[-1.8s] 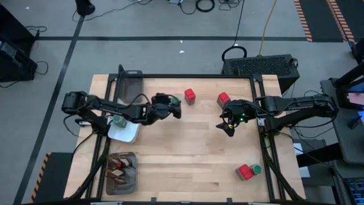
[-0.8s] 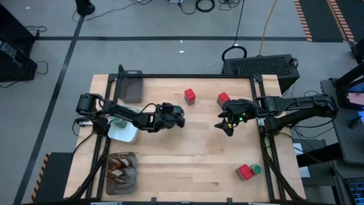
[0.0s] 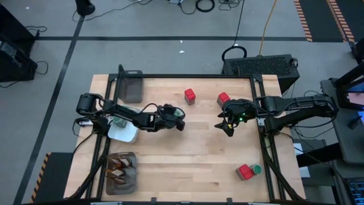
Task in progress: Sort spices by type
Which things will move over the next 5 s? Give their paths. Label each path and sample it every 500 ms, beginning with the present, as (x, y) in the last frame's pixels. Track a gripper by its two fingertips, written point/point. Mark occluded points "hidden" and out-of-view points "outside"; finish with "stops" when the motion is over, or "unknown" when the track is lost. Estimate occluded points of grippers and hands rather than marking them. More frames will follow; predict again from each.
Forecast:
robot's left gripper: (177, 110)/(185, 115) (179, 105)/(187, 112) (176, 103)/(182, 113) (178, 100)/(178, 113) (180, 108)/(177, 120) (180, 110)/(176, 122) (179, 110)/(175, 122) (179, 112)/(176, 121) (177, 109)/(177, 116) (163, 103)/(168, 108) (139, 106)/(147, 108)

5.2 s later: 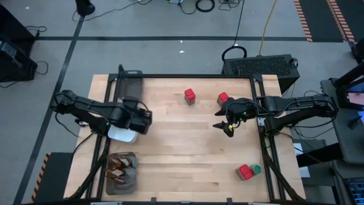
robot's left gripper: (134, 108)/(142, 110) (128, 115)/(136, 115) (125, 113)/(134, 113) (126, 110)/(134, 110) (125, 108)/(133, 108) (128, 107)/(136, 107) (128, 110)/(136, 109) (128, 111)/(136, 111) (127, 112)/(137, 111) (123, 109)/(134, 110) (158, 99)/(165, 104)
robot's right gripper: (213, 125)/(215, 116) (211, 126)/(213, 116) (209, 129)/(211, 119) (202, 127)/(204, 117) (201, 123)/(201, 123) (201, 123)/(201, 123) (201, 123)/(201, 123) (202, 123)/(202, 123) (202, 123)/(202, 123) (202, 123)/(202, 123) (203, 126)/(203, 126)

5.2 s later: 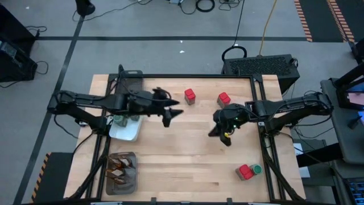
green-lidded spice jar: (254, 170) (254, 170) (254, 170) hidden hidden hidden hidden hidden hidden hidden (219, 145)
robot's left gripper: (180, 102)/(184, 110) (187, 107)/(190, 116) (189, 104)/(192, 114) (189, 101)/(192, 110) (189, 101)/(192, 110) (190, 102)/(192, 111) (189, 102)/(192, 111) (189, 102)/(192, 111) (189, 102)/(192, 111) (189, 102)/(192, 111) (190, 107)/(192, 116)
robot's right gripper: (208, 136)/(208, 136) (238, 164)/(238, 164) (264, 176)/(264, 176) (271, 177)/(270, 176) (272, 181)/(267, 173) (263, 179)/(257, 166) (260, 177)/(255, 164) (259, 177)/(255, 165) (259, 173)/(256, 166) (258, 163)/(257, 156) (237, 153)/(236, 145)

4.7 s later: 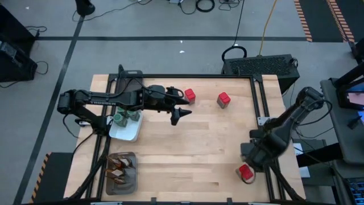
green-lidded spice jar: hidden (219, 145) (210, 140) (206, 137) (210, 137) (214, 136) stops
robot's left gripper: (190, 103)/(192, 112) (189, 111)/(191, 121) (188, 117)/(190, 126) (188, 117)/(190, 126) (188, 117)/(190, 126) (188, 116)/(190, 125) (188, 116)/(190, 125) (189, 115)/(191, 124) (210, 125)/(212, 134) (222, 131)/(223, 141) (221, 128)/(223, 138)
robot's right gripper: (253, 159)/(253, 151) (226, 146)/(226, 139) (212, 141)/(213, 135) (209, 138)/(211, 132) (214, 138)/(216, 132) (216, 137)/(219, 132) (215, 138)/(219, 130) (219, 136)/(222, 129) (228, 124)/(231, 116) (239, 118)/(243, 110) (241, 117)/(244, 109)

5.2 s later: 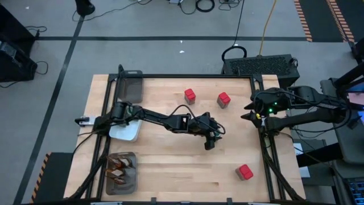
green-lidded spice jar: (215, 136) (215, 136) (215, 136) (215, 135) (215, 134) (204, 130) (191, 128) (180, 133) (169, 139) stops
robot's left gripper: (221, 128)/(222, 138) (218, 128)/(220, 138) (217, 128)/(219, 137) (217, 127)/(219, 136) (217, 127)/(219, 135) (216, 129)/(216, 137) (189, 122)/(188, 131) (176, 132)/(176, 139) (172, 135)/(171, 143) (172, 136)/(171, 145) (175, 135)/(174, 145)
robot's right gripper: (241, 117)/(244, 109) (241, 117)/(244, 109) (241, 117)/(244, 109) (241, 116)/(244, 108) (241, 116)/(244, 108) (241, 116)/(244, 108) (237, 116)/(241, 108) (227, 117)/(230, 109) (220, 120)/(224, 112) stops

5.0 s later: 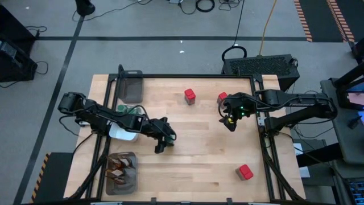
robot's left gripper: (175, 135)/(174, 145) (181, 133)/(180, 144) (165, 128)/(174, 130) (163, 137)/(173, 139) (162, 135)/(172, 135) (164, 135)/(174, 136) (165, 136)/(175, 137) (165, 138)/(174, 140) (164, 138)/(174, 140) (165, 139)/(172, 140) (159, 131)/(166, 133)

